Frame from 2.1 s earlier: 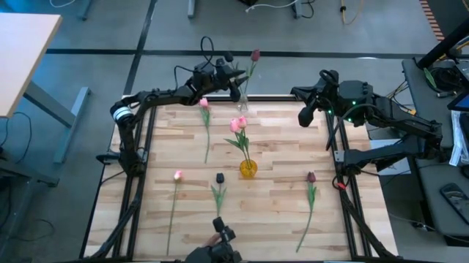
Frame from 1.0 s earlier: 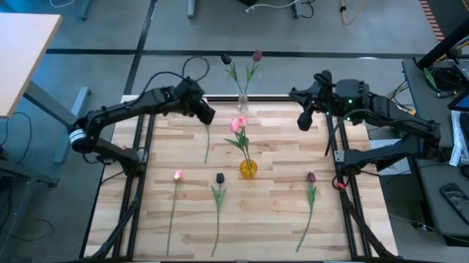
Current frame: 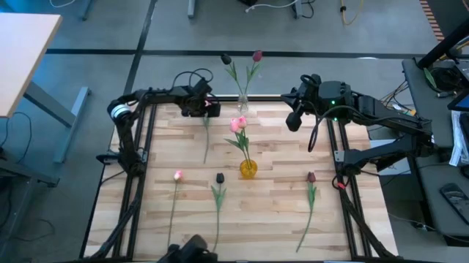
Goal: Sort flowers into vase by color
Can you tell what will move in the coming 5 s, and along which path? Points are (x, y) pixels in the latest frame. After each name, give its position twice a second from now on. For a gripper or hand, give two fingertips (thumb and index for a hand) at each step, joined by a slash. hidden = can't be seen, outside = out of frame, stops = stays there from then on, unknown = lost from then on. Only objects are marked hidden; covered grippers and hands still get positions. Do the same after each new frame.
pink tulip with leaves: (206, 126) (203, 124) (204, 109) (212, 107) (223, 117) (230, 125) (235, 132) (239, 140) (242, 146) (241, 150) (235, 150)
robot's left gripper: (205, 116)/(213, 117) (206, 117)/(206, 117) (205, 100)/(205, 100) (210, 92)/(210, 92) (221, 112)/(221, 112) (231, 126)/(231, 126) (239, 133)/(239, 133) (239, 136)/(239, 136) (242, 143)/(242, 143) (243, 146)/(245, 151) (233, 147)/(235, 154)

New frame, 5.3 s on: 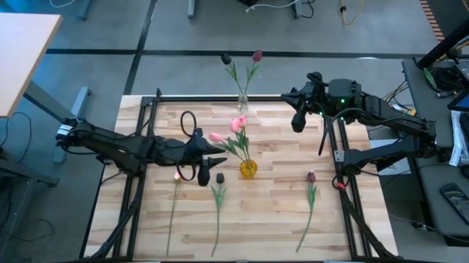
black tulip: (218, 207) (218, 207) (218, 207) (217, 207) (214, 207) (212, 207) (196, 171) (183, 127) (197, 84) (219, 60) (228, 60)
robot's left gripper: (225, 152)/(227, 158) (220, 160)/(222, 166) (217, 198)/(221, 200) (216, 194)/(224, 196) (215, 198)/(224, 200) (216, 197)/(216, 198) (203, 169)/(203, 169) (183, 116)/(183, 116) (199, 81)/(199, 81) (223, 54)/(223, 54) (236, 45)/(236, 45)
robot's right gripper: (281, 97)/(281, 97) (281, 97)/(281, 97) (285, 103)/(286, 103) (287, 107)/(287, 107) (287, 108)/(288, 107) (289, 107)/(289, 107) (292, 105)/(292, 105) (290, 99)/(290, 98) (284, 89)/(285, 88) (287, 82)/(287, 82) (288, 81)/(288, 80)

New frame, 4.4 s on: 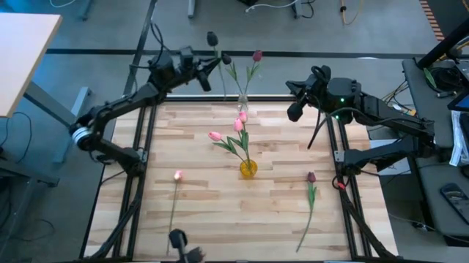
black tulip: (218, 60) (226, 60) (234, 60) (238, 66) (241, 75) (247, 80) (253, 85) stops
hand on the left: outside outside (229, 242)/(232, 233) (227, 243)/(229, 235) (224, 245)/(227, 238) (220, 247)/(225, 242) (217, 250)/(224, 246) outside outside outside outside
robot's left gripper: (220, 58)/(220, 58) (234, 45)/(234, 45) (239, 50)/(239, 50) (239, 63)/(239, 63) (241, 71)/(242, 72) (245, 77)/(247, 80) (245, 81)/(246, 86) (237, 93)/(238, 98) (217, 111)/(220, 115) (192, 153)/(195, 155) (181, 181)/(184, 183)
robot's right gripper: (286, 84)/(286, 83) (288, 81)/(288, 80) (288, 80)/(289, 79) (289, 79)/(289, 79) (289, 79)/(289, 79) (289, 80)/(289, 79) (289, 80)/(289, 80) (285, 85)/(285, 84) (286, 109)/(286, 109) (297, 115)/(297, 115) (302, 117)/(302, 117)

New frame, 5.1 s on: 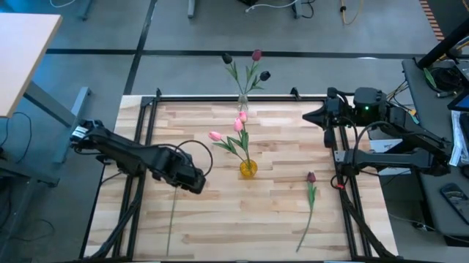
pink tulip with bare stem: (174, 209) (174, 209) (173, 210) (173, 210) (174, 209) (188, 205) (211, 175) (232, 153) (248, 146) (259, 140) (256, 141)
robot's left gripper: (183, 184)/(187, 185) (172, 189)/(179, 190) (175, 194)/(180, 194) (171, 190)/(176, 191) (177, 190)/(180, 190) (188, 186)/(188, 186) (211, 158)/(211, 158) (241, 147)/(241, 147) (271, 137)/(271, 137) (267, 129)/(267, 129) (263, 128)/(263, 128)

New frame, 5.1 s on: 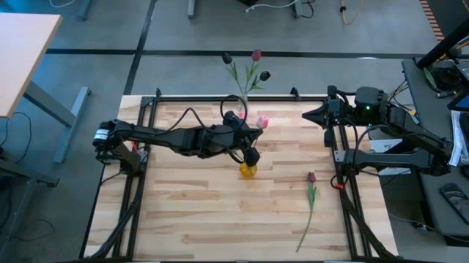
pink tulip with bare stem: (255, 141) (254, 145) (252, 152) (261, 155) stops
robot's left gripper: (262, 130)/(262, 130) (259, 136)/(259, 136) (256, 146)/(257, 146) (255, 148)/(257, 153) (259, 134)/(261, 140) (253, 131)/(253, 131) (228, 103)/(228, 103) (213, 96)/(213, 96) (197, 92)/(197, 92) (188, 91)/(188, 91) (188, 96)/(188, 96)
robot's right gripper: (302, 116)/(302, 116) (301, 116)/(301, 116) (299, 116)/(299, 116) (299, 116)/(299, 116) (299, 116)/(299, 116) (294, 129)/(294, 129) (301, 145)/(301, 145) (312, 167)/(315, 166) (310, 186)/(318, 183) (309, 192)/(317, 191) (311, 193)/(314, 192)

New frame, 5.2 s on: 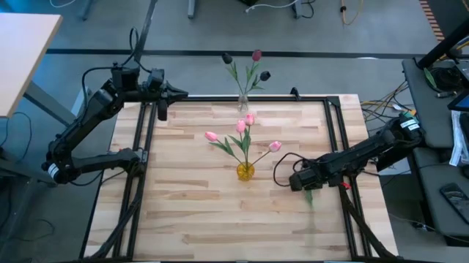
dark red tulip: (310, 203) (298, 165) (278, 98) (262, 71) (250, 70) (240, 70) (240, 77) (230, 80) stops
hand on the right: outside outside outside outside outside (275, 245)/(279, 236) (273, 247)/(277, 237) (278, 256)/(284, 248) outside outside outside
robot's left gripper: (188, 95)/(188, 95) (194, 92)/(194, 92) (200, 83)/(200, 83) (199, 78)/(199, 78) (195, 74)/(195, 74) (194, 73)/(194, 73) (194, 73)/(194, 73) (194, 76)/(194, 76) (199, 70)/(199, 70) (212, 54)/(212, 54) (218, 60)/(218, 60)
robot's right gripper: (308, 190)/(308, 190) (296, 153)/(296, 153) (277, 81)/(278, 81) (254, 47)/(254, 47) (240, 47)/(240, 47) (237, 53)/(237, 53) (238, 64)/(239, 62) (239, 71)/(242, 66) (239, 65)/(239, 64) (247, 65)/(247, 65) (252, 61)/(252, 61)

